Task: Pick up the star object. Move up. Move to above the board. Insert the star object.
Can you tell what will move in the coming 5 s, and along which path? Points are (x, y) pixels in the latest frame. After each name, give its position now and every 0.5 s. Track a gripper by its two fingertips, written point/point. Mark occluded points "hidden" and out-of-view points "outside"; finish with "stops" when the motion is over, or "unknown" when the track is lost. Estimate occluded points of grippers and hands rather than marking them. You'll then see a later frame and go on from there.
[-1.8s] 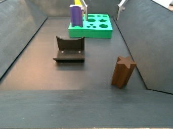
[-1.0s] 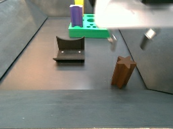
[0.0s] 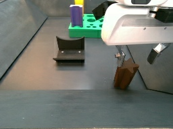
brown star peg: (126, 74) (126, 73) (126, 72) (130, 73) (132, 74) (132, 68) (132, 59) (132, 50) (133, 32) (130, 13) (116, 0)
gripper: (121, 65)/(148, 63) (119, 65)/(146, 63) (118, 67)/(144, 65) (126, 68)/(137, 67) (125, 68)/(136, 67) (124, 68)/(135, 67) (127, 58)/(139, 57) (124, 44)/(137, 42) (124, 24)/(139, 23) (120, 1)/outside outside

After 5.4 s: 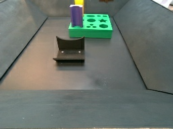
brown star peg: (106, 0) hidden hidden hidden hidden hidden (106, 8) (106, 10) (107, 12) (107, 13) (106, 15)
purple arch peg: (77, 16) (77, 16) (77, 16) (77, 16) (77, 16) (77, 16) (77, 16) (78, 16) (79, 16) (79, 16) (80, 15)
yellow peg: (79, 8) (79, 8) (79, 8) (79, 8) (79, 8) (79, 8) (80, 8) (81, 7) (82, 7) stops
gripper: outside outside outside outside outside outside (104, 4)/(110, 5) (104, 6)/(109, 8) (102, 6)/(107, 8) (106, 10)/(111, 12) (105, 12)/(110, 14)

